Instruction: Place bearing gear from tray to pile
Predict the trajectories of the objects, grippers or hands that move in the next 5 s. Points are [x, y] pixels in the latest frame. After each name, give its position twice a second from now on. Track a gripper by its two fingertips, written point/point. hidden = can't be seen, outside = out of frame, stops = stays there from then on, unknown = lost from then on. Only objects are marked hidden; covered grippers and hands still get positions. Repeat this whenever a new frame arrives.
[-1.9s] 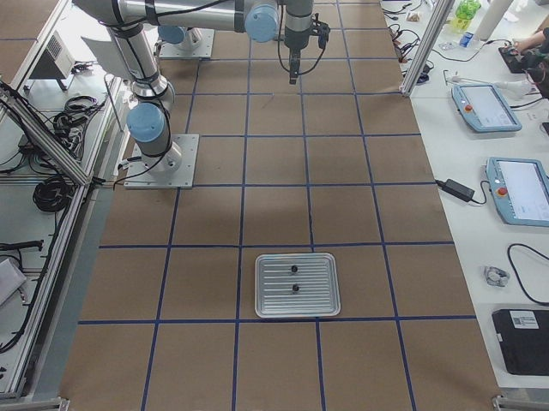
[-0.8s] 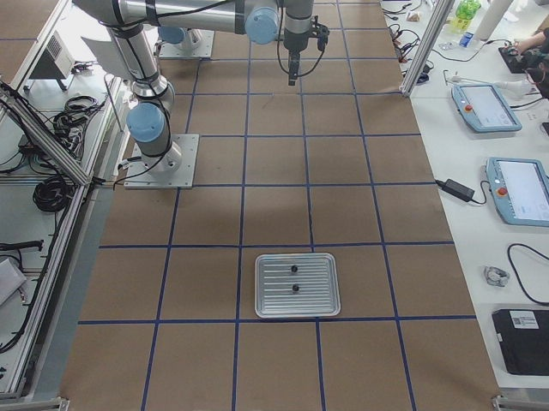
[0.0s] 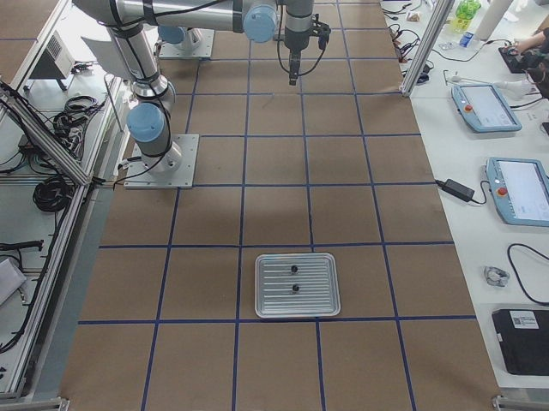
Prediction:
robot's right gripper: [293, 67]/[292, 84] [292, 72]/[290, 88] [297, 91]/[293, 108] [296, 127]/[292, 146] [293, 167]/[293, 190] [295, 206]/[296, 232] [295, 233]/[298, 260] [299, 246]/[308, 271] [294, 248]/[303, 273] [292, 250]/[298, 275] [293, 256]/[296, 275]

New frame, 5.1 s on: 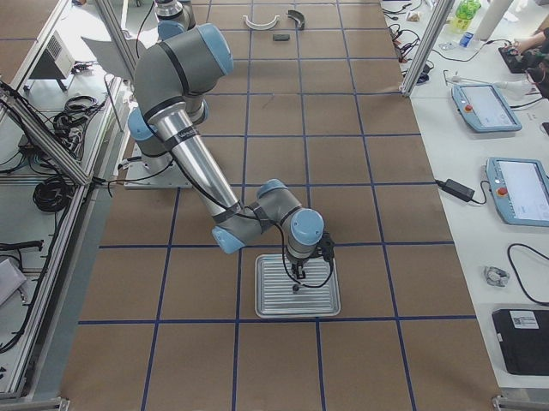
small black bearing gear: [294, 269] [294, 269] [294, 269] [294, 269] [301, 263] [311, 255] [321, 201] [315, 156] [300, 122] [285, 87] [285, 88]
robot's right gripper: [293, 257]/[296, 275] [291, 261]/[293, 275] [291, 264]/[293, 274] [293, 266]/[294, 275] [293, 267]/[294, 274] [300, 254]/[302, 261] [320, 202]/[321, 208] [313, 133]/[314, 138] [293, 90]/[292, 93] [284, 81]/[283, 84] [284, 78]/[282, 86]

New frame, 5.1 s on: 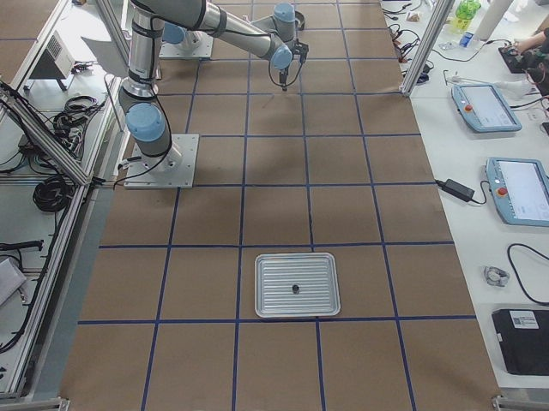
small black bearing gear: [285, 89] hidden hidden hidden hidden [285, 90] [285, 90] [285, 89] [290, 75] [293, 56] [291, 36]
robot's left gripper: outside [287, 4]/[287, 14] [287, 41]/[287, 52] [286, 71]/[287, 83] [286, 79]/[287, 91] [285, 82]/[286, 93] [285, 86]/[285, 93] [285, 88]/[285, 92] [290, 79]/[291, 82] [293, 56]/[293, 59] [291, 31]/[291, 34]
robot's right gripper: [285, 77]/[283, 87] [303, 85]/[303, 100] [314, 118]/[313, 135] [319, 163]/[313, 184] [309, 215]/[305, 239] [295, 248]/[297, 275] [293, 268]/[297, 293] [291, 274]/[295, 295] [291, 282]/[294, 299] [293, 282]/[295, 298] [295, 281]/[298, 296]

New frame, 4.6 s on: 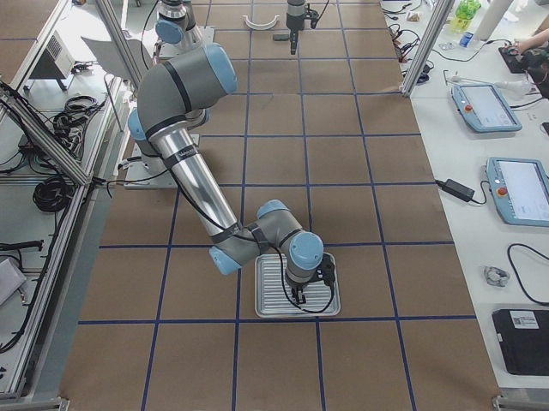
small black bearing gear: [293, 53] [291, 34] [290, 23] [291, 26] hidden hidden hidden hidden hidden hidden hidden
small black bearing gear: hidden hidden hidden hidden hidden hidden [301, 126] [292, 109] [282, 92] [277, 83] [277, 83]
robot's left gripper: [293, 53]/[293, 57] [290, 29]/[290, 32] [290, 22]/[289, 25] [289, 28]/[289, 31] [289, 28]/[288, 31] [291, 21]/[290, 29] [294, 6]/[293, 14] outside outside outside/[279, 2] [275, 3]/[276, 14]
robot's right gripper: [293, 282]/[296, 298] [295, 281]/[298, 296] [295, 285]/[296, 292] [294, 278]/[295, 285] [312, 225]/[313, 232] [316, 156]/[315, 161] [298, 112]/[296, 116] [280, 82]/[278, 86] [275, 79]/[272, 82] [286, 77]/[282, 87] [306, 86]/[306, 101]

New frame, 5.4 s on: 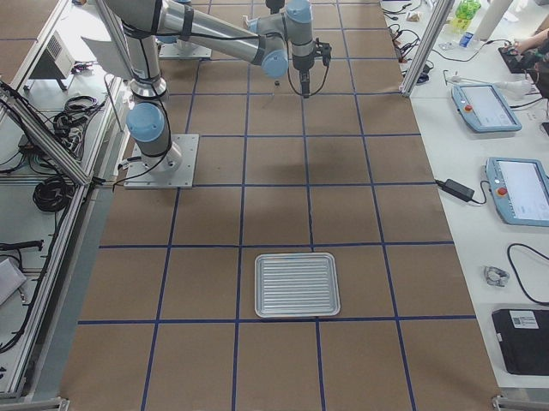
small black bearing gear: [277, 83] [277, 83] [277, 83] [277, 83] [277, 83] [278, 78] [280, 68] [283, 45] hidden hidden hidden
robot's left gripper: [274, 30]/[275, 41] [271, 52]/[270, 64] [274, 65]/[273, 77] [275, 75]/[274, 87] [277, 80]/[276, 90] [278, 84]/[278, 87] [280, 68]/[280, 71] [282, 42]/[282, 45] [277, 30]/[277, 33] stops
robot's right gripper: [305, 82]/[306, 98] [301, 66]/[304, 81] [303, 58]/[308, 73] [304, 46]/[309, 61] [301, 48]/[306, 65] [302, 50]/[306, 67] [304, 51]/[308, 68] [301, 54]/[304, 71] stops

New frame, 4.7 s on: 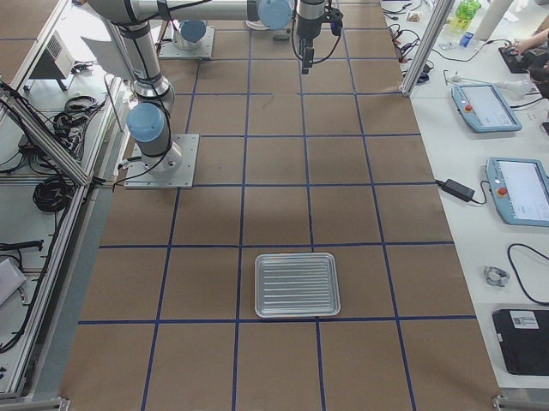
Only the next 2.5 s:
robot's left gripper: [275, 28]/[275, 31] [276, 26]/[276, 32] [284, 10]/[284, 20] outside outside outside

